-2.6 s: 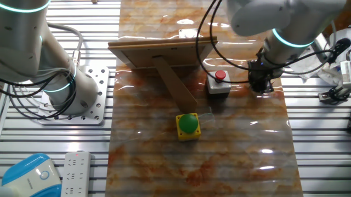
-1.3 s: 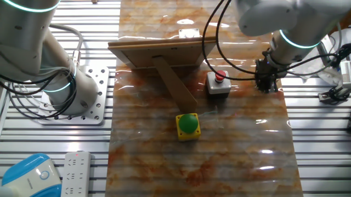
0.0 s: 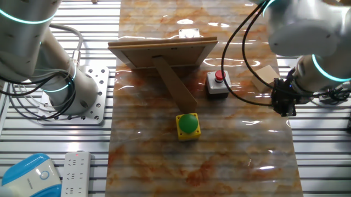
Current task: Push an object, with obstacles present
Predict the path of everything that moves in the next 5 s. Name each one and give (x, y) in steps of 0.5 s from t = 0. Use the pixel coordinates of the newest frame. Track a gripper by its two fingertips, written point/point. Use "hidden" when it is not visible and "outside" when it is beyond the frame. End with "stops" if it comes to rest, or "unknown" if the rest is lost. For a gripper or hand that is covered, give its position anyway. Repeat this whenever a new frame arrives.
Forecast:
gripper: (272, 107)/(272, 107) (270, 104)/(270, 104) (271, 104)/(271, 104) (270, 104)/(270, 104) (270, 104)/(270, 104) (276, 103)/(276, 103) (281, 101)/(281, 101) (280, 101)/(280, 101) (278, 96)/(278, 96) (278, 96)/(278, 96) (281, 90)/(281, 90)

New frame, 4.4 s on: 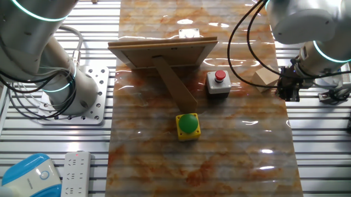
gripper: (278, 96)/(278, 96) (281, 91)/(281, 91) (283, 87)/(283, 87) (283, 90)/(283, 90) (284, 90)/(284, 90) (284, 89)/(284, 89) (283, 89)/(283, 89) (283, 90)/(283, 90) (278, 89)/(278, 89) (273, 88)/(273, 88) (269, 89)/(269, 89)

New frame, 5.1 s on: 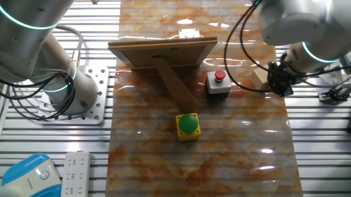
wooden cube: (263, 79) (261, 74) (260, 70) (258, 66) (256, 62) (253, 59) (249, 56) (247, 54) stops
gripper: (268, 89)/(268, 89) (268, 84)/(268, 84) (268, 78)/(268, 78) (267, 75)/(267, 75) (265, 70)/(265, 70) (264, 66)/(264, 66) (260, 60)/(260, 60) (257, 55)/(257, 55) (265, 58)/(265, 58) (271, 66)/(271, 66) (262, 71)/(262, 71)

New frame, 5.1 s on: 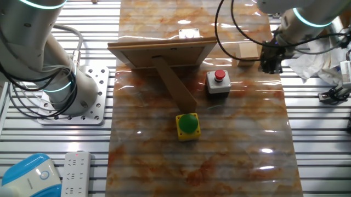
wooden cube: (247, 54) (247, 54) (247, 54) (247, 52) (246, 50) (245, 47) (243, 45) stops
gripper: (260, 72)/(260, 72) (255, 69)/(255, 69) (253, 69)/(253, 69) (253, 65)/(253, 65) (253, 60)/(253, 60) (252, 56)/(252, 56) stops

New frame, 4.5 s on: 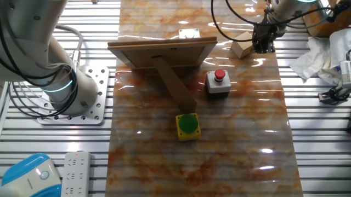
wooden cube: (242, 45) (242, 45) (242, 45) (242, 45) (241, 43) (240, 41) (234, 34) (229, 30) (224, 25) (220, 20) (216, 18)
gripper: (252, 54)/(252, 54) (253, 53)/(253, 53) (252, 54)/(252, 54) (251, 54)/(251, 54) (248, 54)/(248, 54) (246, 48)/(246, 48) (241, 42)/(241, 42) (236, 37)/(236, 37) (232, 33)/(232, 33) (225, 26)/(225, 26) (223, 24)/(223, 24)

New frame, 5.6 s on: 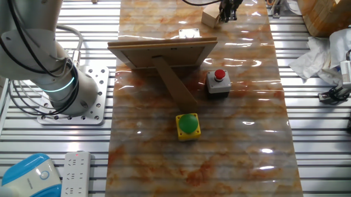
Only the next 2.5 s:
gripper: (221, 25)/(221, 25) (220, 25)/(220, 25) (221, 25)/(221, 25) (229, 26)/(229, 26) (233, 29)/(233, 29) (234, 30)/(234, 30)

